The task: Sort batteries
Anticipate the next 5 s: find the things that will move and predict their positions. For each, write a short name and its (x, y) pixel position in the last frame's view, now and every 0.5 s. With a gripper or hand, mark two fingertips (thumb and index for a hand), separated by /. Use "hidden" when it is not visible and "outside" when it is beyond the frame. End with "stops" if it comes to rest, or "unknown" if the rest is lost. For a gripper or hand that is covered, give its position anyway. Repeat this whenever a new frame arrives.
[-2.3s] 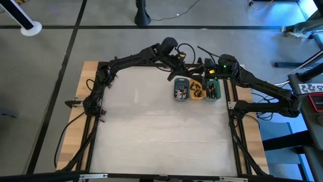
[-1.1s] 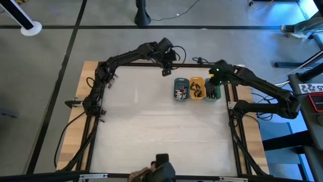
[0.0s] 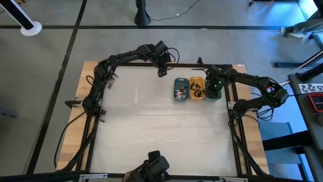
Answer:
human hand: (143, 173)/(146, 165) (143, 172)/(146, 164) (142, 170)/(144, 161) (142, 163)/(147, 153) (142, 160)/(147, 151) (140, 160)/(145, 151) (141, 161)/(146, 151) (142, 162)/(147, 152) (150, 167)/(152, 159) (161, 173)/(158, 166) (167, 177)/(162, 171)
robot's left gripper: (165, 66)/(166, 71) (165, 66)/(166, 71) (164, 64)/(165, 69) (165, 63)/(165, 68) (166, 65)/(166, 69) (164, 66)/(163, 71) (165, 67)/(164, 72) (165, 69)/(165, 73) (167, 64)/(169, 68) (172, 65)/(175, 68) (173, 70)/(176, 73)
robot's right gripper: (211, 92)/(212, 92) (211, 92)/(212, 91) (209, 92)/(214, 89) (209, 77)/(215, 75) (210, 73)/(215, 70) stops

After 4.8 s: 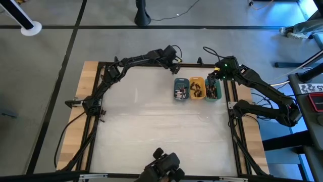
robot's left gripper: (172, 66)/(176, 69) (173, 71)/(176, 73) (175, 65)/(178, 68) (179, 69)/(181, 70) (174, 68)/(174, 68) (171, 66)/(171, 66) (163, 67)/(163, 67) (167, 68)/(169, 69) (168, 67)/(172, 70) (170, 65)/(174, 67) (171, 71)/(173, 72)

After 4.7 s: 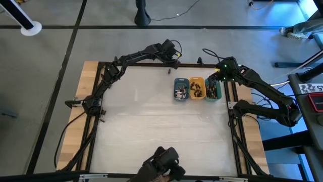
dark battery: (169, 71) (166, 69) hidden (165, 68) (164, 69) (162, 69) (161, 70) (160, 70) hidden hidden hidden
human hand: (169, 177)/(162, 172) (163, 173)/(156, 169) (151, 176)/(145, 170) (161, 171)/(154, 168) (157, 169)/(151, 165) (156, 172)/(145, 163) (154, 175)/(138, 161) (154, 175)/(136, 160) (152, 172)/(139, 163) (151, 175)/(143, 171) outside
robot's left gripper: (174, 64)/(177, 66) (171, 71)/(172, 71) (161, 75)/(162, 75) (171, 67)/(171, 67) (169, 68)/(169, 68) (158, 69)/(158, 69) (161, 66)/(162, 67) (160, 66)/(163, 68) (160, 69)/(162, 70) (160, 70)/(160, 71) (177, 75)/(177, 76)
robot's right gripper: (210, 77)/(215, 74) (210, 77)/(215, 74) (211, 78)/(216, 75) (210, 78)/(216, 75) (210, 79)/(215, 76) (210, 79)/(215, 76) (210, 79)/(215, 76) (210, 79)/(215, 76) (210, 79)/(215, 76) (210, 80)/(215, 77) (195, 78)/(197, 74)

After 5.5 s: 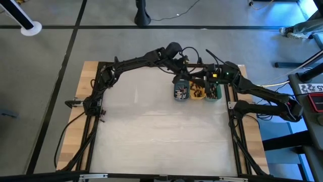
dark battery: hidden hidden hidden hidden hidden (196, 77) hidden hidden hidden hidden (213, 92)
robot's left gripper: (192, 78)/(191, 79) (191, 78)/(191, 79) (194, 78)/(193, 79) (195, 76)/(195, 77) (195, 76)/(195, 78) (180, 72)/(181, 77) (149, 78)/(150, 82) (149, 79)/(150, 82) (150, 78)/(151, 81) (146, 78)/(147, 81) (127, 83)/(130, 86)
robot's right gripper: (190, 80)/(191, 75) (193, 76)/(195, 70) (194, 78)/(195, 72) (194, 77)/(195, 73) (194, 76)/(195, 75) (206, 76)/(207, 75) (210, 88)/(211, 87) (211, 90)/(212, 90) (212, 89)/(213, 88) (211, 89)/(215, 87) (208, 78)/(212, 76)

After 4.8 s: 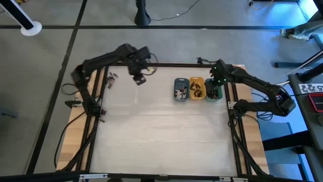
copper-tipped battery: (110, 85) (110, 85) (110, 85) (110, 85) (110, 85) hidden (150, 79) (159, 82) (169, 87) stops
robot's left gripper: (137, 77)/(139, 80) (115, 88)/(118, 89) (108, 84)/(111, 85) (107, 86)/(111, 87) (109, 88)/(112, 89) (111, 89)/(112, 89) (143, 84)/(143, 84) (161, 83)/(161, 84) (170, 88)/(170, 89) stops
robot's right gripper: (210, 85)/(214, 83) (202, 73)/(205, 71) (197, 80)/(200, 77) (197, 80)/(200, 77) (197, 80)/(200, 77) (196, 81)/(199, 78) (190, 78)/(191, 75) (178, 82)/(178, 77) (171, 88)/(171, 83) stops

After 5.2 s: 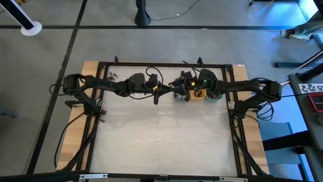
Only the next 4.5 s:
copper-tipped battery: (171, 87) (171, 87) hidden hidden hidden hidden hidden (214, 89) stops
robot's left gripper: (171, 89)/(172, 90) (171, 88)/(171, 90) (164, 84)/(165, 88) (161, 81)/(163, 85) (161, 81)/(163, 85) (161, 82)/(163, 85) (160, 83)/(162, 86) (135, 77)/(140, 78) (119, 78)/(124, 79) (112, 79)/(116, 81)
robot's right gripper: (169, 89)/(168, 84) (169, 87)/(169, 86) (178, 81)/(178, 80) (206, 85)/(207, 84) (213, 85)/(214, 84) (209, 87)/(212, 86) (209, 86)/(214, 84) (207, 78)/(212, 76) (206, 74)/(210, 72) (206, 74)/(210, 72)

